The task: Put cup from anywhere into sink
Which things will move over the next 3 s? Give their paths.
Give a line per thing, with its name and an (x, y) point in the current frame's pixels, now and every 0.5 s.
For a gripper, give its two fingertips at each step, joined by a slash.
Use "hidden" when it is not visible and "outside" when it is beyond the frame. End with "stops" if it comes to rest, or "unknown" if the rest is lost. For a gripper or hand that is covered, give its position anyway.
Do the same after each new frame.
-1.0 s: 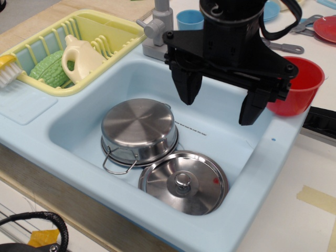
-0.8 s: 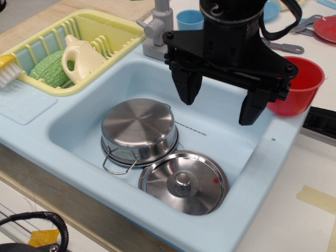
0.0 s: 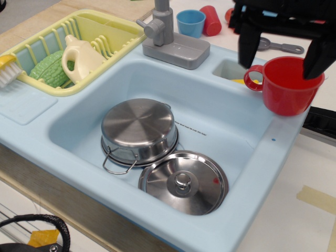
red plastic cup with handle: (290, 85) (290, 85) (291, 83) (287, 76) (284, 82) (226, 125) (169, 168)
black robot gripper: (246, 68)/(309, 78) (245, 66)/(302, 73) (235, 72)/(288, 79) (244, 84)/(276, 87) (251, 93)/(270, 94) (201, 91)/(228, 96) (150, 88)/(186, 97)

